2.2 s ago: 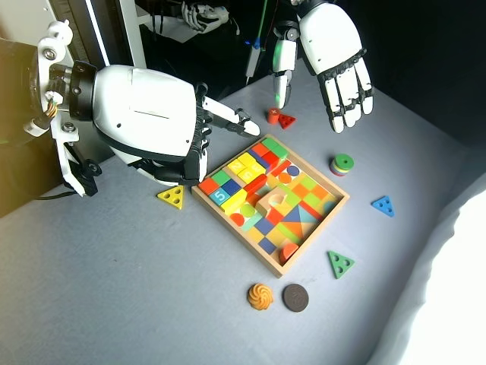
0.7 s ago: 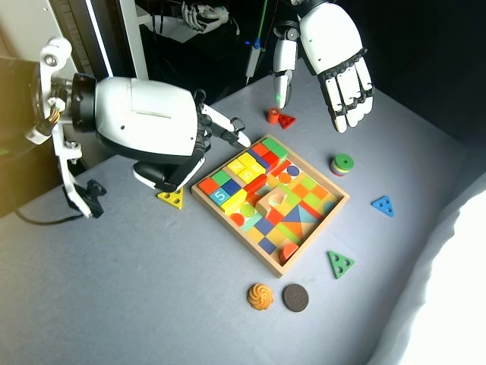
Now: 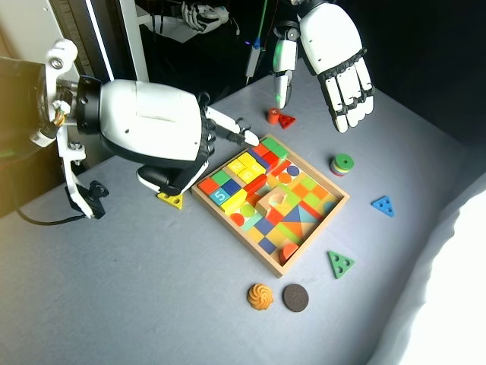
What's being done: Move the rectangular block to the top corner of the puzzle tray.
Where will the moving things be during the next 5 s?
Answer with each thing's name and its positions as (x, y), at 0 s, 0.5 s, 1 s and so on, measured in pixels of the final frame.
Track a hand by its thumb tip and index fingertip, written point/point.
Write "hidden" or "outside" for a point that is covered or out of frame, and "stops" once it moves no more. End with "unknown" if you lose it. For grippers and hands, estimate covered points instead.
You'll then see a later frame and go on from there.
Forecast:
left robot hand: (257, 142)/(185, 189) (264, 171)/(212, 205) (264, 180)/(232, 205) (262, 181)/(244, 208) (269, 184)/(260, 214) (282, 168)/(276, 204) (288, 165)/(283, 201) (290, 169)/(283, 203) (286, 174)/(280, 206) (281, 179)/(277, 209) (275, 183)/(273, 209)

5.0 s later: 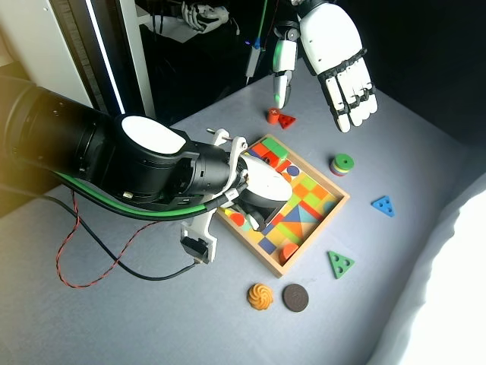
wooden rectangular block with arch cutout: hidden hidden hidden hidden hidden (274, 226) (283, 237) (284, 240) (285, 242) (287, 245) hidden
left robot hand: (275, 183)/(273, 209) (272, 186)/(271, 210) (270, 189)/(266, 213) (269, 191)/(264, 217) (272, 202)/(265, 227) (278, 217)/(270, 242) (285, 229)/(277, 254) (286, 232)/(279, 257) (284, 238)/(276, 262) (283, 244)/(276, 267) (290, 243)/(283, 267)

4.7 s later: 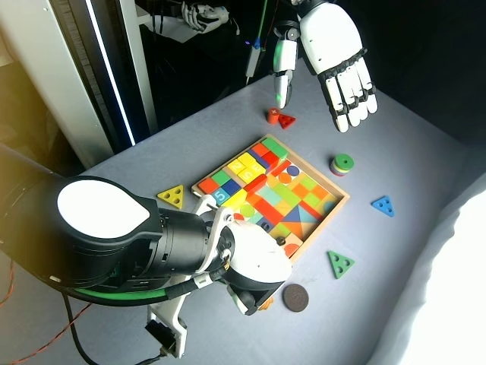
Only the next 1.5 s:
left robot hand: (283, 246)/(276, 268) (295, 241)/(287, 266) (300, 225)/(285, 255) (305, 210)/(283, 244)

